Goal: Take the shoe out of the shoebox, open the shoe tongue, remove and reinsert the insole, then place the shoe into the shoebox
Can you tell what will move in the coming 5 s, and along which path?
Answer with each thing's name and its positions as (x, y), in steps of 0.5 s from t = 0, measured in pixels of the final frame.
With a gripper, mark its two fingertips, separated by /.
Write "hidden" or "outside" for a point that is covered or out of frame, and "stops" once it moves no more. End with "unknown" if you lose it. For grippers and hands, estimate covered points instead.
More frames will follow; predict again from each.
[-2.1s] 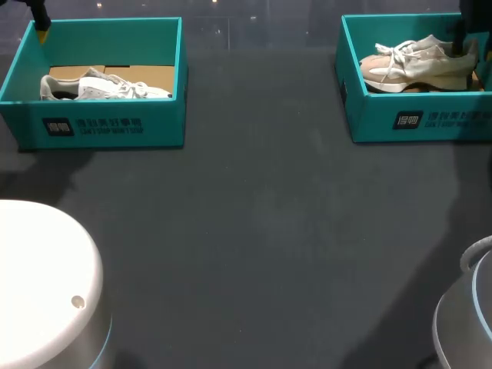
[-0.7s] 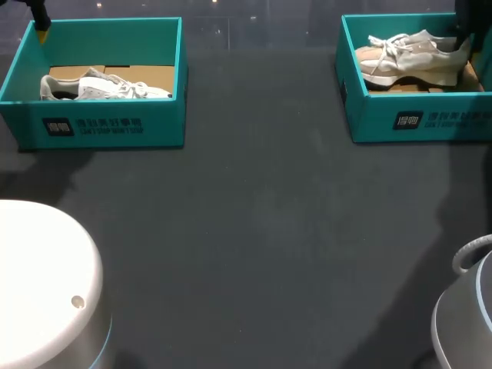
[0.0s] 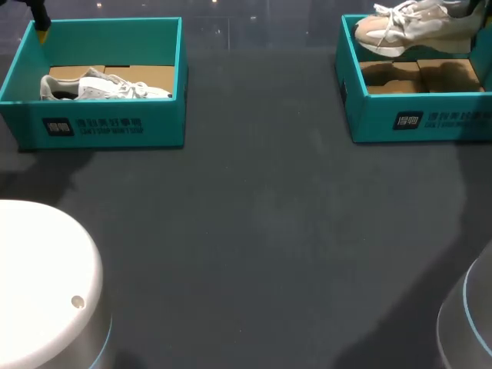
white and beige sneaker: (420, 27) (420, 16) (431, 2) hidden hidden hidden hidden (367, 22) (325, 83) (321, 99) (297, 139)
robot's right gripper: (476, 26)/(483, 25) (481, 10)/(488, 9) outside outside outside outside (445, 2)/outside (444, 12)/(454, 9) (400, 89)/(409, 88) (398, 99)/(407, 98) (352, 170)/(361, 169)

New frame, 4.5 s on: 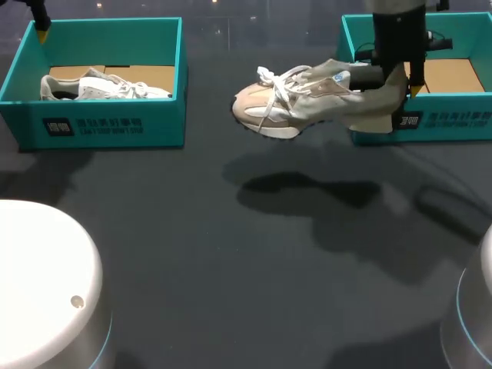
white and beige sneaker: (321, 99) (297, 139) (273, 179) (256, 215) (252, 222) (250, 228) (250, 233) (249, 237) stops
robot's right gripper: (398, 99)/(407, 98) (352, 170)/(361, 169) (348, 182)/(357, 181) (329, 220)/(338, 220) (328, 224)/(337, 224) (321, 230)/(329, 229) (320, 236)/(328, 236) (310, 236)/(333, 235) (295, 211)/(339, 209) (321, 204)/(360, 198) (350, 218)/(372, 202)

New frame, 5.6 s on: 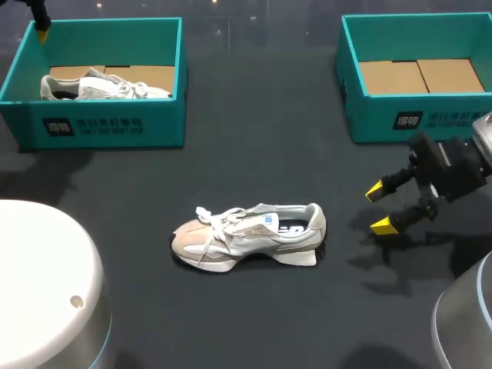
robot's right gripper: (373, 232)/(368, 203) (386, 239)/(376, 206) (384, 244)/(376, 210) (381, 242)/(375, 208) (368, 244)/(363, 208) (353, 247)/(351, 212) (333, 251)/(333, 216) (319, 254)/(318, 220) (310, 254)/(307, 220) (303, 256)/(300, 221) (296, 259)/(293, 224)

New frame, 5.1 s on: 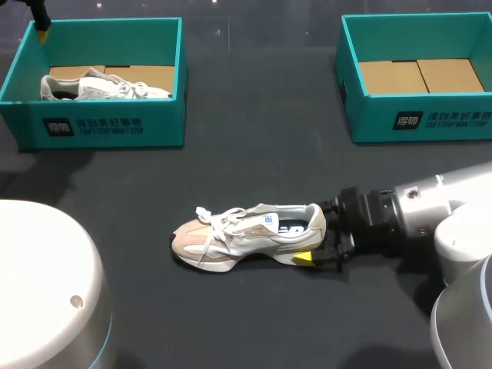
robot's left gripper: (39, 40)/outside (39, 40)/outside (39, 40)/outside (39, 40)/outside (71, 58)/(23, 62) (76, 71)/(32, 81) (118, 92)/(91, 114) (119, 99)/(117, 126) (151, 134)/(176, 160) (161, 152)/(203, 168) (190, 178)/(238, 179)

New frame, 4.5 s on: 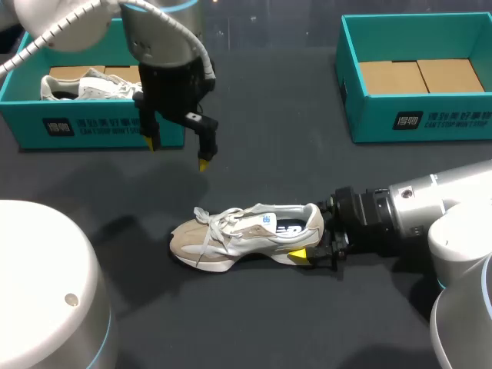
robot's left gripper: (161, 152)/(203, 168) (190, 178)/(238, 179) (210, 194)/(258, 195) (231, 200)/(276, 202) (243, 209)/(287, 213) (243, 220)/(285, 225) (238, 223)/(278, 228) (232, 226)/(267, 232) (237, 223)/(260, 227) (236, 213)/(256, 221) (249, 214)/(253, 216)

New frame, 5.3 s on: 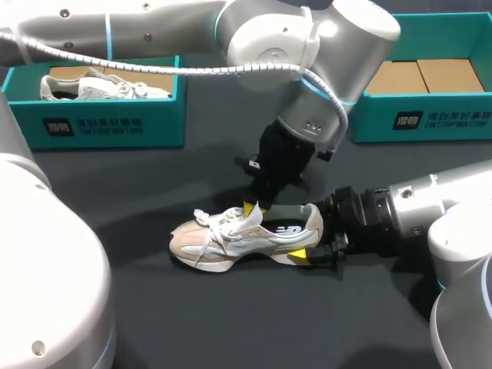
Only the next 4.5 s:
robot's left gripper: (248, 215)/(249, 216) (223, 207)/(225, 207) (198, 216)/(200, 216) (187, 226)/(191, 227) (165, 224)/(181, 227) (176, 208)/(193, 211) (193, 179)/(213, 185) (229, 177)/(232, 179) (243, 179)/(243, 180) (253, 196)/(253, 196)

